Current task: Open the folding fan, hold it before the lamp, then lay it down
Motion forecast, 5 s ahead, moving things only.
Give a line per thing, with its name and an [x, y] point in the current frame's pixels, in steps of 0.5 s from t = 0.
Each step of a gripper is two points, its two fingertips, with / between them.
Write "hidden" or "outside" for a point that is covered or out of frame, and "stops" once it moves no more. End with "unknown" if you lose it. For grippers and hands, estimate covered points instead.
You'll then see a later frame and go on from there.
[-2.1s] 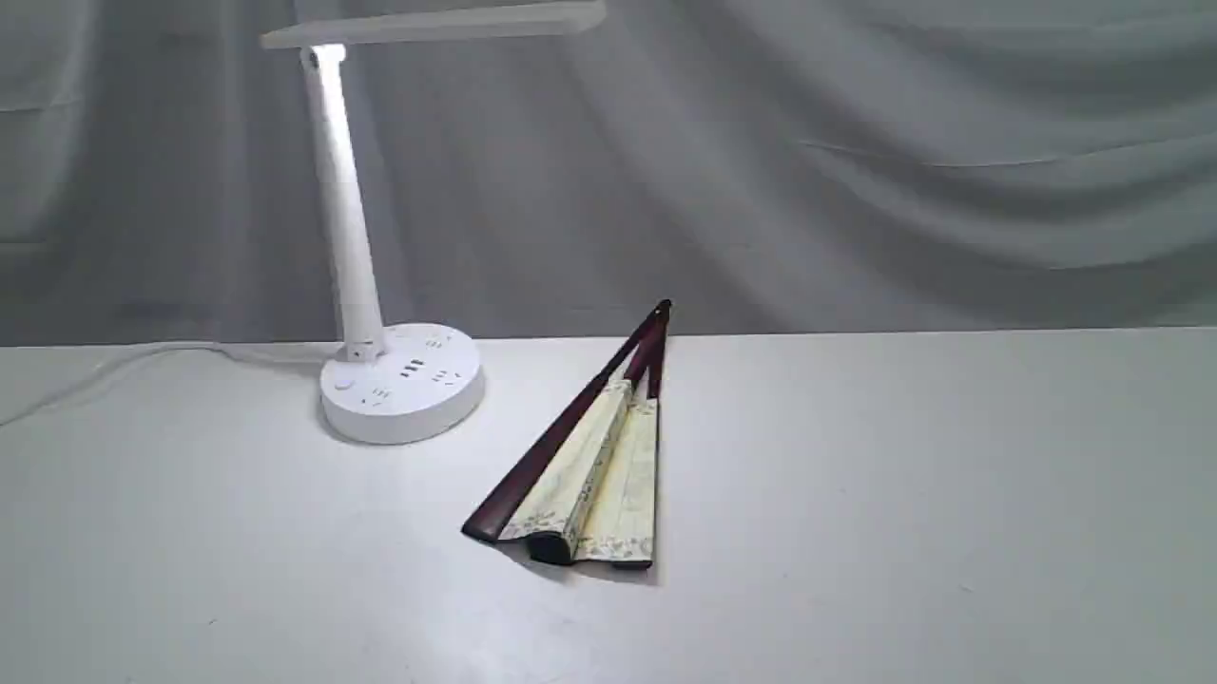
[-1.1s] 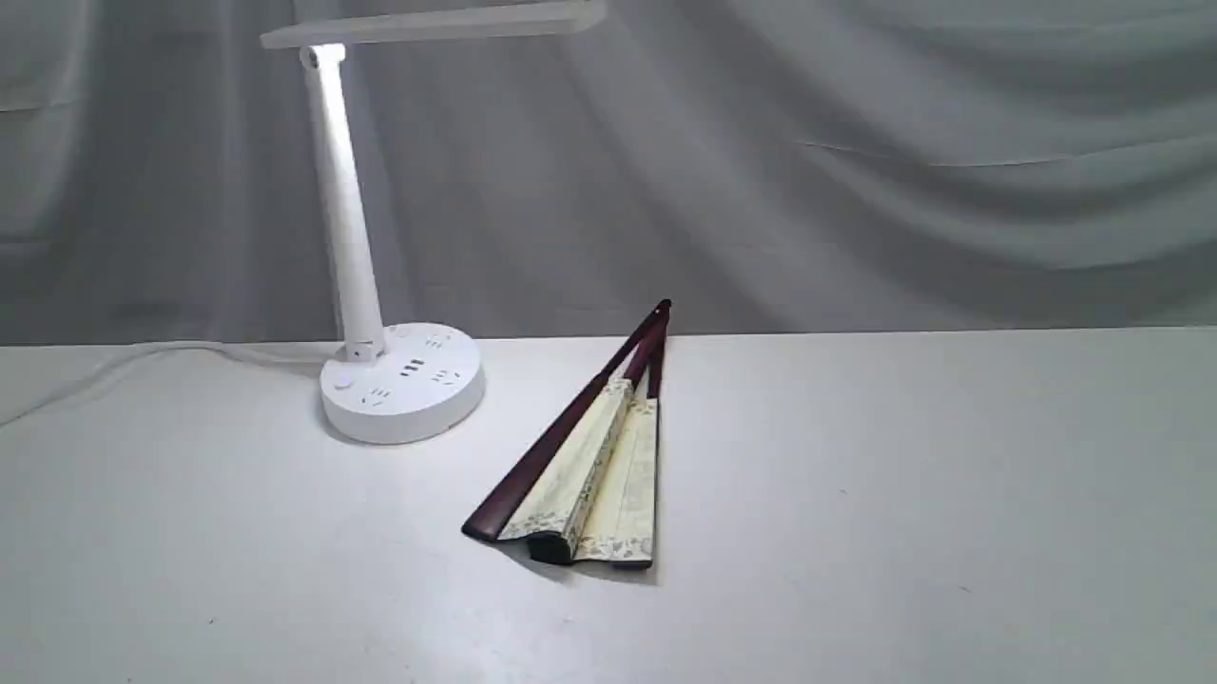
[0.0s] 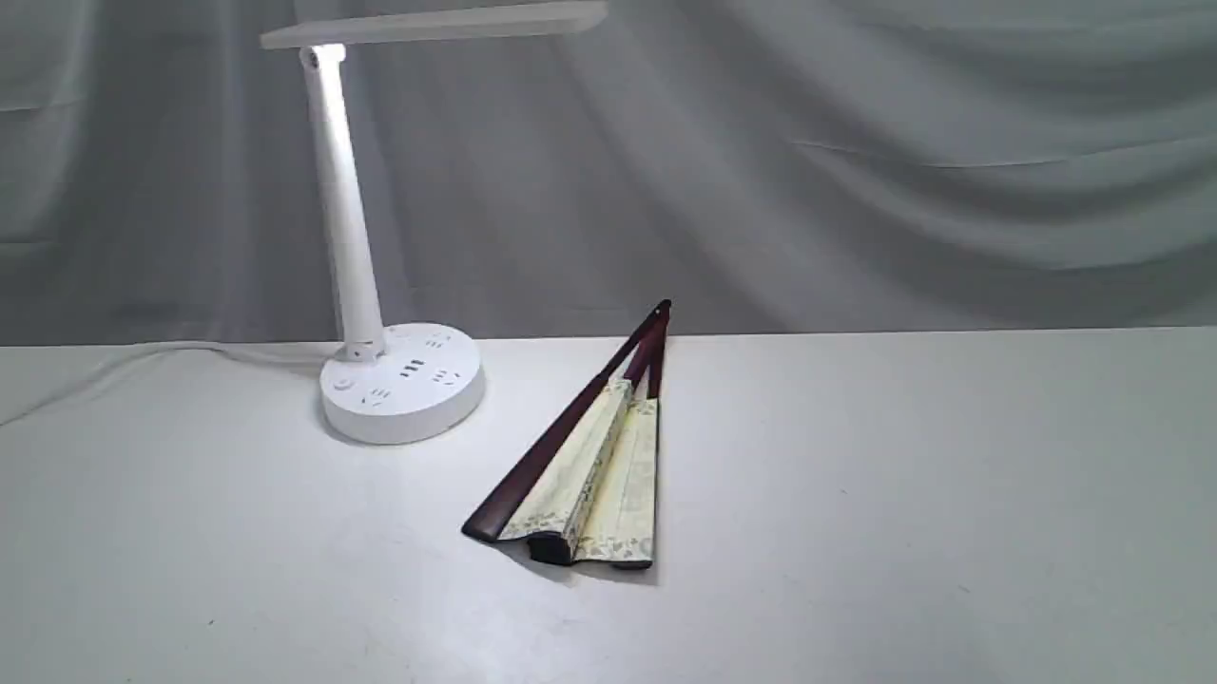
folding paper fan: [590, 458] [590, 458] [590, 458] [590, 458] [590, 458] [590, 458] [590, 458] [595, 456] [601, 460] [635, 488] [676, 539]
robot's left gripper: outside outside [136, 513]/[183, 515] [337, 495]/[399, 501] [460, 466]/[532, 466] [528, 464]/[612, 475] [530, 492]/[614, 501] [540, 512]/[607, 514] [545, 509]/[586, 519] [535, 543]/[563, 576] [541, 548]/[546, 595]

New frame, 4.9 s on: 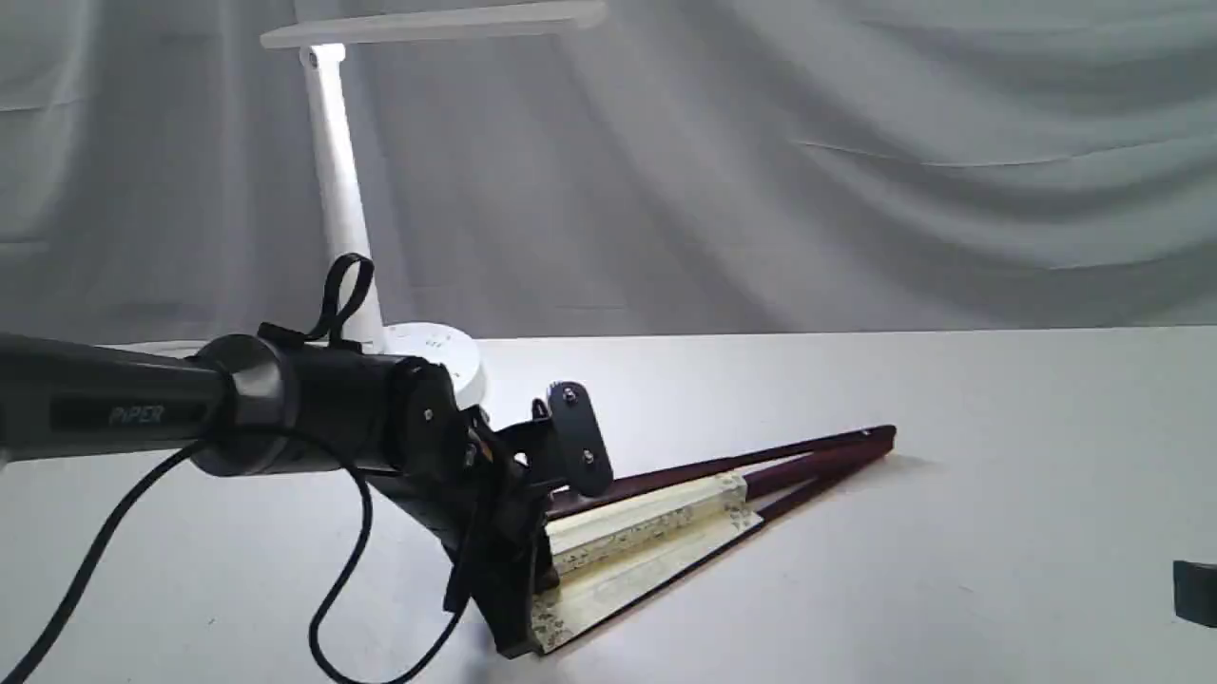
folding paper fan: [671, 530] [696, 574] [698, 569] [700, 565] [702, 562] [702, 562] [715, 557] stops
robot's left gripper: [540, 548]/[552, 592] [549, 539]/[541, 587] [559, 455]/[558, 535] [543, 431]/[584, 492] [513, 505]/[568, 544] [552, 522]/[563, 524] [562, 545]/[562, 545] [568, 506]/[568, 506] [588, 470]/[588, 470] [527, 503]/[527, 503] [491, 508]/[491, 508]
robot's right gripper: outside outside outside outside outside outside outside outside outside outside [1179, 603]/[1179, 603]

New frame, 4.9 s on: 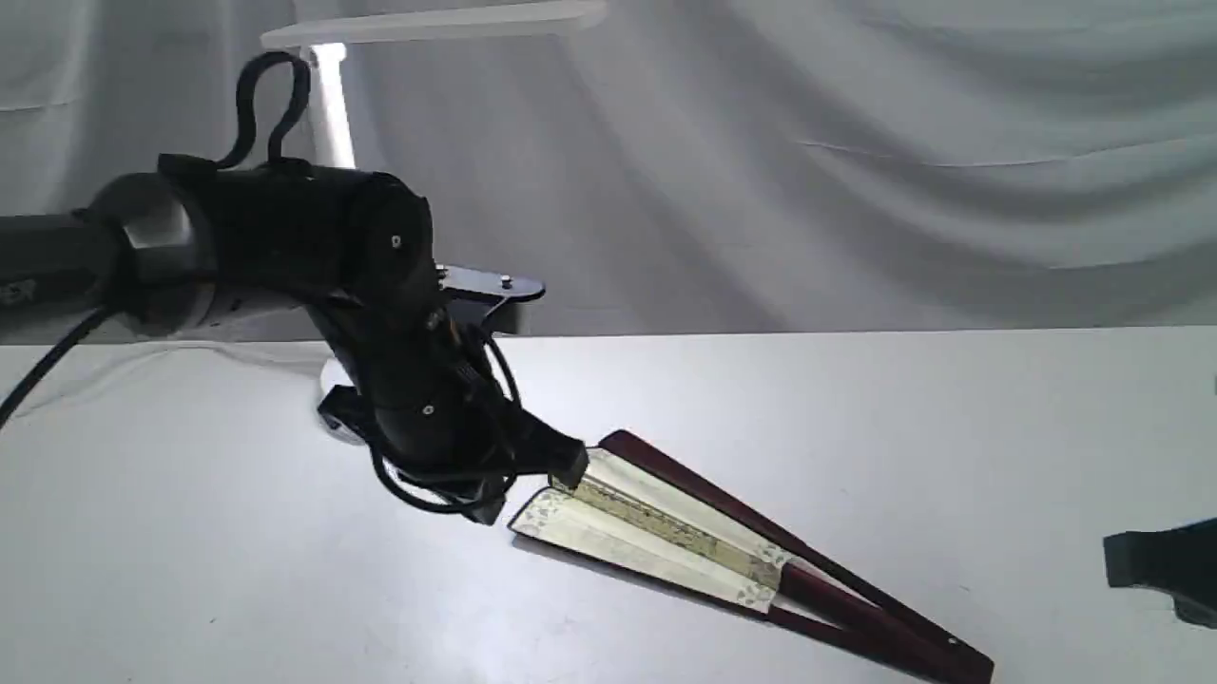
folding paper fan: [724, 557] [724, 557] [724, 557] [724, 557] [717, 557] [706, 555] [679, 549] [690, 489] [701, 428] [705, 433] [707, 452]
robot's left gripper: [498, 513]/[498, 513] [407, 587]/[407, 587] [256, 636]/[256, 636] [289, 645]/[289, 645] [310, 619]/[310, 619] [312, 618]/[312, 618] [312, 617]/[312, 617] [311, 616]/[311, 616] [314, 589]/[314, 589] [317, 567]/[317, 567] [286, 523]/[286, 523]
robot's right gripper: [1201, 605]/[1201, 605] [1052, 573]/[1052, 573] [936, 519]/[965, 526] [833, 517]/[876, 535] [775, 523]/[810, 546] [737, 546]/[761, 560] [724, 553]/[732, 559] [746, 480]/[749, 487] [732, 428]/[735, 435] [737, 424]/[741, 433] [746, 427]/[749, 436]

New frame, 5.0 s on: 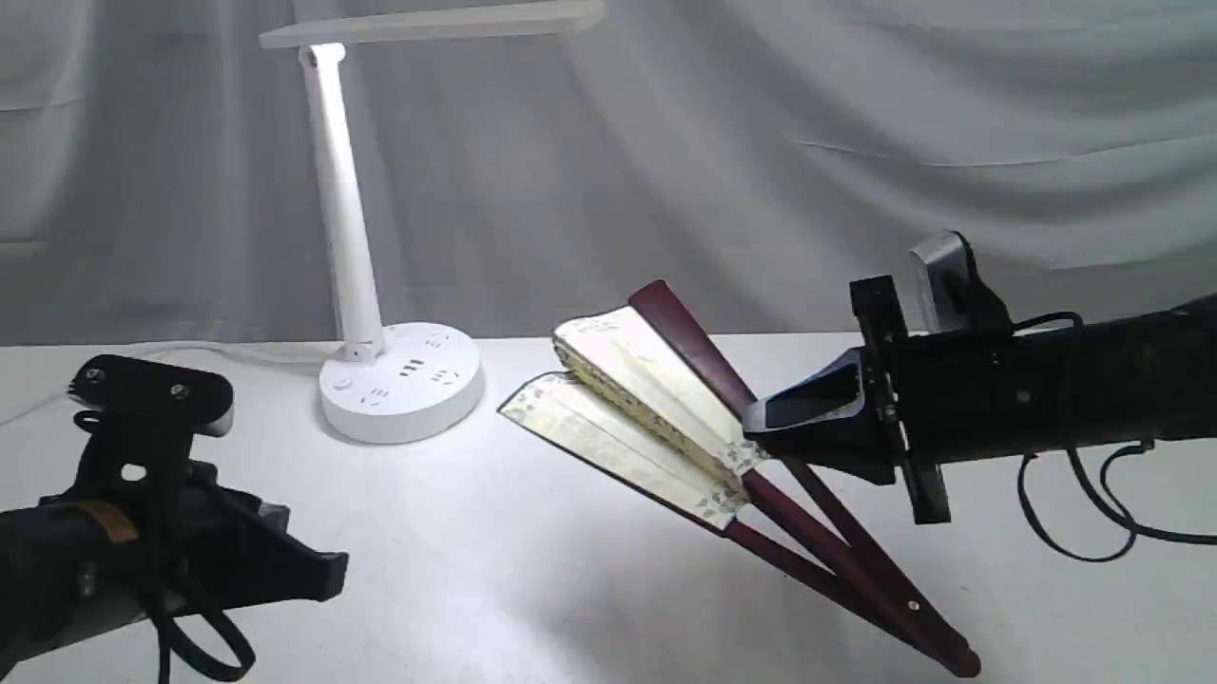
folding paper fan: [707, 452] [709, 447] [703, 446] [674, 443] [658, 435] [664, 431] [654, 460] [628, 458] [607, 457] [608, 463] [608, 452]
robot's left gripper: [286, 523]/[286, 523] [382, 494]/[382, 494] [468, 537]/[468, 536] [523, 541]/[527, 501] [553, 513]/[554, 472] [583, 514]/[578, 469] [563, 468]/[556, 424] [539, 463]/[530, 420] [543, 451]/[534, 408] [546, 437]/[545, 432] [548, 438]/[547, 435]
robot's right gripper: [746, 427]/[749, 436] [747, 422]/[750, 431] [747, 422]/[750, 430] [734, 419]/[737, 427] [700, 412]/[703, 420] [704, 410]/[708, 417] [695, 433]/[699, 441] [693, 412]/[696, 420] [648, 433]/[651, 441] stops

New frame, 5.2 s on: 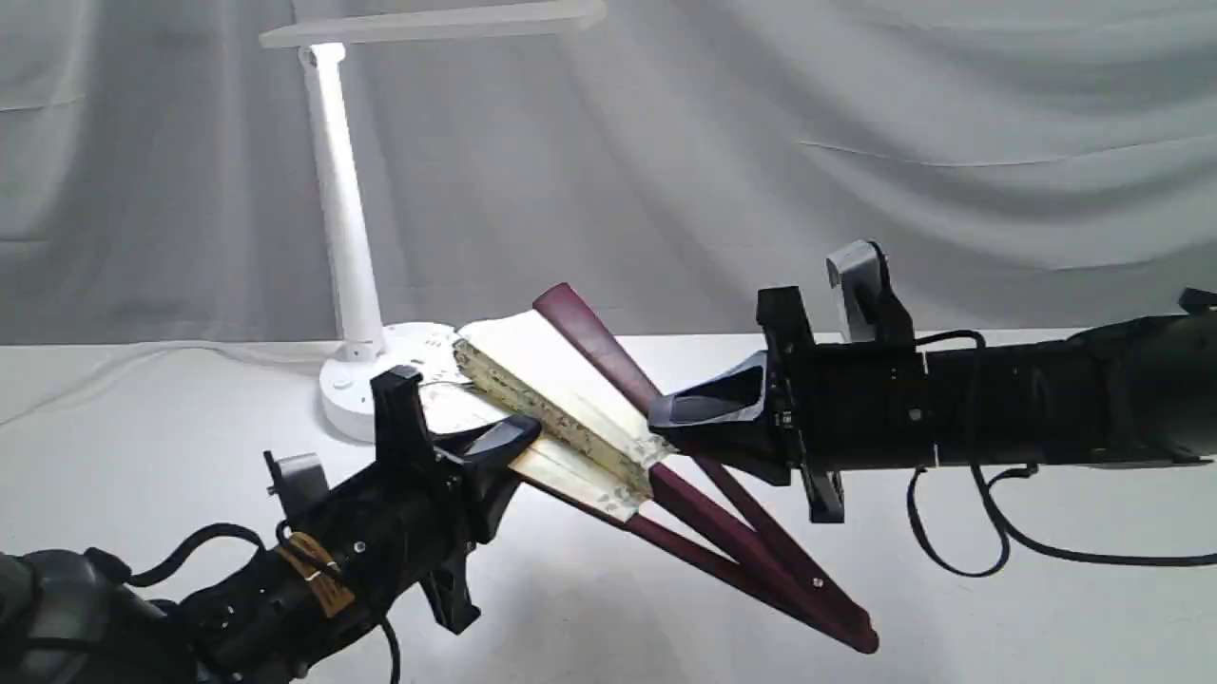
folding paper fan: [608, 447] [637, 424] [669, 397] [711, 371] [761, 336] [793, 353] [800, 383] [780, 378] [732, 348] [605, 296] [534, 239]
robot's left gripper: [545, 437]/[544, 434] [536, 438]/[536, 436] [544, 442]/[543, 440] [538, 438]/[537, 436] [532, 434]/[532, 432] [532, 432]/[531, 429] [532, 438]/[532, 436] [520, 411]/[520, 409] [457, 368]/[456, 364] [334, 362]/[332, 358] [259, 333]/[257, 329]
robot's right gripper: [650, 417]/[654, 426] [696, 384]/[699, 392] [792, 347]/[795, 356] [890, 323]/[891, 331] [985, 304]/[985, 313] [1036, 350]/[1036, 360] [1045, 421]/[1044, 431] [1035, 416]/[1034, 426] [947, 386]/[946, 396] [827, 289]/[827, 299] [781, 215]/[781, 226]

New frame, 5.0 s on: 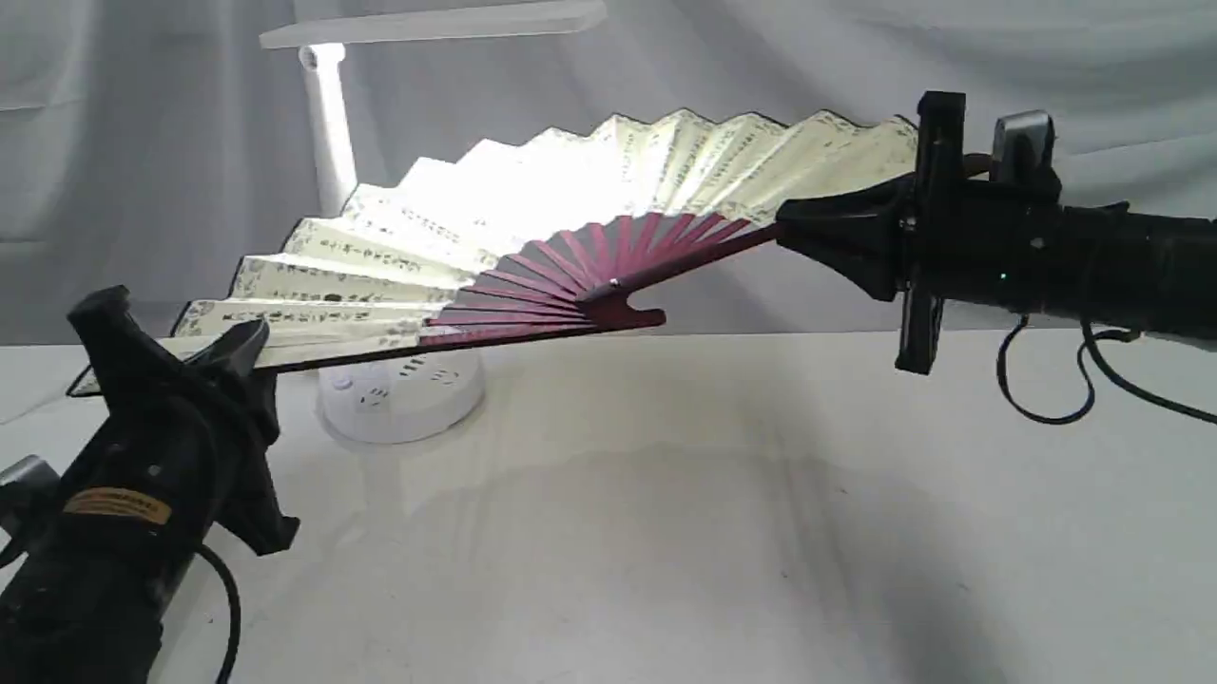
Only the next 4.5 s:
folding paper fan: [534, 239] [506, 190] [500, 181] [494, 171] [492, 170] [491, 172] [491, 173] [491, 173] [486, 176] [508, 260]
robot's left gripper: [259, 333]/[257, 329] [225, 290]/[221, 285] [215, 275]/[209, 269] [197, 256]/[189, 246] [194, 257]/[186, 247] [193, 257]/[185, 248] [192, 258]/[183, 248] [192, 258]/[183, 248] [193, 262]/[184, 252] [205, 344]/[197, 334]
robot's right gripper: [781, 215]/[781, 226] [773, 163]/[772, 174] [772, 162]/[772, 173] [771, 157]/[770, 168] [772, 157]/[771, 169] [772, 157]/[771, 169] [772, 157]/[771, 169] [772, 157]/[771, 169] [769, 156]/[769, 167] [778, 254]/[777, 265]

